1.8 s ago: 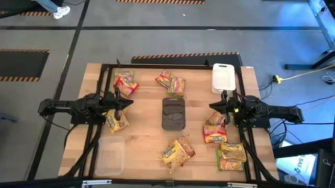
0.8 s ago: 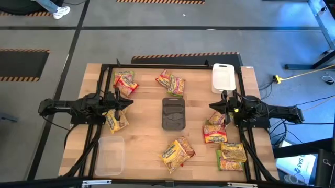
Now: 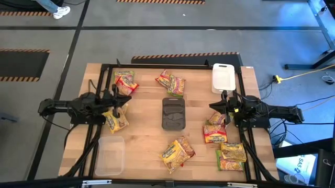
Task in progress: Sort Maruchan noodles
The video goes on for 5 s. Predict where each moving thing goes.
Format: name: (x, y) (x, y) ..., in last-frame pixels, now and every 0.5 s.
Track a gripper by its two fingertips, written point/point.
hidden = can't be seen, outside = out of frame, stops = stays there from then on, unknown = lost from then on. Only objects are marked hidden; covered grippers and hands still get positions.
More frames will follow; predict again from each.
robot's left gripper: (132, 97)/(132, 97) (128, 93)/(128, 93) (145, 104)/(145, 105) (153, 131)/(152, 132) (156, 152)/(155, 152) (159, 169)/(159, 170) (163, 170)/(163, 170) (169, 160)/(169, 161) (172, 158)/(172, 159) (171, 160)/(171, 160) (167, 160)/(167, 161)
robot's right gripper: (209, 107)/(209, 106) (211, 99)/(211, 99) (205, 101)/(205, 101) (191, 124)/(191, 123) (187, 149)/(187, 148) (181, 155)/(182, 149) (179, 155)/(182, 149) (178, 155)/(182, 149) (175, 154)/(179, 149) (176, 156)/(178, 153) (176, 156)/(177, 154)

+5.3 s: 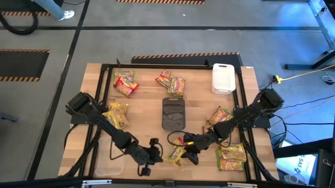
yellow noodle packet: (178, 155) (183, 149) (188, 143) (188, 138) (183, 133) (182, 130) (178, 122) (175, 103) (175, 95) (175, 99) (174, 103)
robot's left gripper: (164, 161)/(163, 162) (174, 152)/(174, 153) (181, 135)/(181, 143) (182, 130)/(181, 140) (180, 128)/(180, 138) (180, 131)/(180, 136) (176, 121)/(176, 125) (168, 101)/(168, 105) (170, 98)/(169, 103) (170, 100)/(170, 104) (172, 102)/(171, 106)
robot's right gripper: (181, 157)/(181, 154) (190, 155)/(190, 152) (192, 150)/(192, 146) (188, 138)/(189, 135) (185, 135)/(186, 131) (184, 134)/(184, 129) (199, 134)/(198, 125) (200, 122)/(202, 114) stops

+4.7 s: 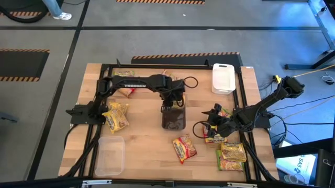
robot's left gripper: (171, 101)/(171, 105) (171, 103)/(171, 107) (171, 103)/(171, 107) (172, 101)/(171, 107) (171, 97)/(171, 104) (172, 97)/(171, 103) (173, 108)/(173, 115) (178, 143)/(178, 151) (180, 167)/(179, 175) stops
robot's right gripper: (199, 122)/(202, 114) (199, 122)/(202, 114) (199, 122)/(202, 114) (199, 122)/(202, 114) (199, 122)/(202, 114) (199, 123)/(202, 115) (200, 127)/(201, 119) (202, 147)/(200, 138) (211, 171)/(208, 161) (228, 171)/(227, 161) (229, 162)/(230, 153)

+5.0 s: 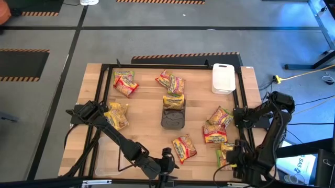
yellow noodle packet: (233, 152) (233, 152) (233, 151) (225, 153) (213, 157) (190, 149) (183, 146) (184, 146) stops
robot's left gripper: (179, 169)/(178, 178) (181, 164)/(180, 173) (181, 163)/(181, 172) (181, 163)/(181, 172) (183, 162)/(183, 171) (173, 164)/(174, 172) (168, 159)/(170, 167) (171, 155)/(173, 163) (172, 153)/(174, 160) (174, 150)/(177, 157) (178, 146)/(180, 153)
robot's right gripper: (229, 162)/(230, 153) (227, 159)/(227, 150) (228, 154)/(228, 151) (225, 160)/(225, 158) (211, 166)/(211, 163) (188, 161)/(188, 159) (182, 156)/(181, 152) (197, 158)/(196, 149) (198, 153)/(199, 145) (194, 148)/(196, 142) (193, 147)/(195, 142)

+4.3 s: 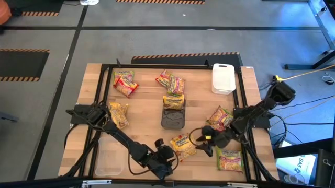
yellow noodle packet: (184, 146) (185, 146) (186, 146) (188, 148) (189, 150) (187, 139) (183, 129) (181, 127) (181, 126) (178, 120) (176, 105)
robot's left gripper: (174, 151)/(176, 158) (177, 147)/(179, 154) (178, 147)/(180, 154) (184, 148)/(185, 155) (178, 149)/(179, 157) (184, 132)/(185, 142) (181, 125)/(182, 135) (181, 123)/(182, 133) (180, 129)/(180, 134) (177, 123)/(177, 127) (173, 104)/(172, 108)
robot's right gripper: (195, 148)/(197, 141) (193, 146)/(195, 141) (191, 149)/(192, 144) (189, 149)/(190, 145) (191, 150)/(190, 147) (187, 142)/(186, 138) (183, 132)/(183, 128) (182, 131)/(182, 128) (181, 132)/(180, 128) (194, 136)/(192, 127) (196, 132)/(195, 124)

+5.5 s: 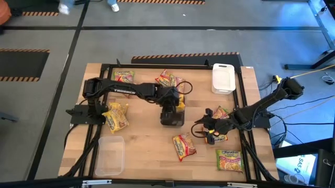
yellow noodle packet: (116, 120) (116, 120) (116, 120) (116, 120) (116, 120) (116, 120) (116, 120) (116, 120) (124, 127) (131, 133) (135, 135)
yellow noodle packet: (118, 111) (118, 111) (118, 111) (118, 111) (118, 111) (118, 111) (118, 111) (118, 111) (130, 116) (139, 120) (147, 121)
robot's left gripper: (173, 105)/(173, 110) (173, 107)/(172, 111) (173, 106)/(172, 112) (174, 99)/(174, 105) (171, 96)/(172, 103) (129, 112)/(135, 117) (128, 118)/(133, 122) (112, 110)/(117, 114) (110, 108)/(115, 113) (138, 115)/(142, 120) (127, 123)/(132, 127)

